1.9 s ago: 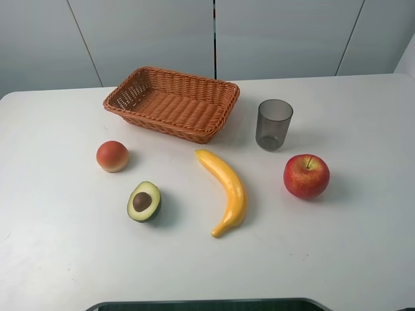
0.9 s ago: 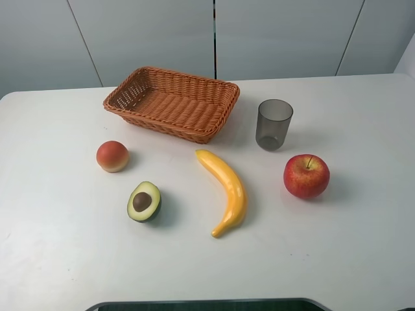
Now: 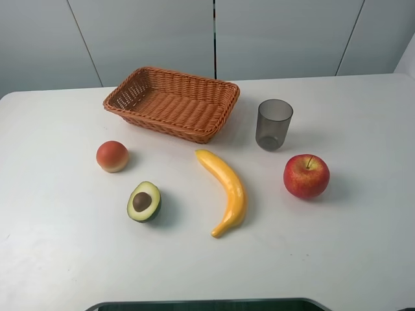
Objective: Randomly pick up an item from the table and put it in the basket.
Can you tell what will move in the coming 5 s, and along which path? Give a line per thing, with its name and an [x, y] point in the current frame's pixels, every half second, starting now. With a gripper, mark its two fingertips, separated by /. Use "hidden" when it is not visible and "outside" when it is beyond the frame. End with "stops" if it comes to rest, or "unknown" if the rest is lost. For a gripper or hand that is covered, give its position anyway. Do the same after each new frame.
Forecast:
black robot gripper: outside outside outside [268, 153]/[337, 145] [205, 194]/[270, 177] [155, 200]/[217, 184] [121, 193]/[181, 182] [116, 202]/[173, 191] [121, 204]/[175, 194] [122, 207]/[174, 196] [128, 212]/[174, 203]

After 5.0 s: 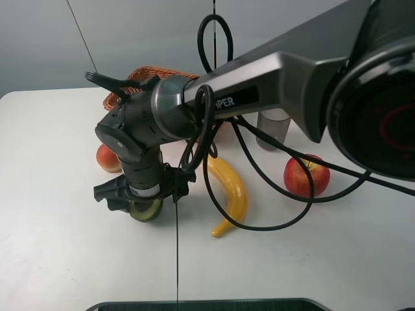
halved avocado: [145, 202] [151, 201] [159, 184] [187, 139] [197, 83] [192, 83] [190, 94] [189, 104] [189, 108] stops
black robot gripper: [128, 212]/[174, 203] [137, 212]/[169, 204] [144, 199]/[177, 187] [169, 155]/[206, 140] [177, 91]/[212, 84] [176, 87]/[207, 84] [174, 97]/[208, 92] [173, 104]/[211, 97] [182, 95]/[227, 84] [204, 80]/[257, 64] [269, 104]/[328, 92]

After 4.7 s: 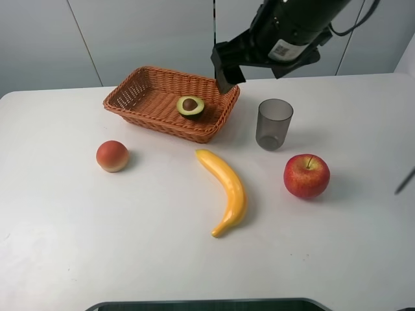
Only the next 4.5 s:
black robot gripper: [222, 95]/[277, 78] [306, 111]/[369, 103] [386, 110]/[414, 109] outside outside outside outside outside outside outside

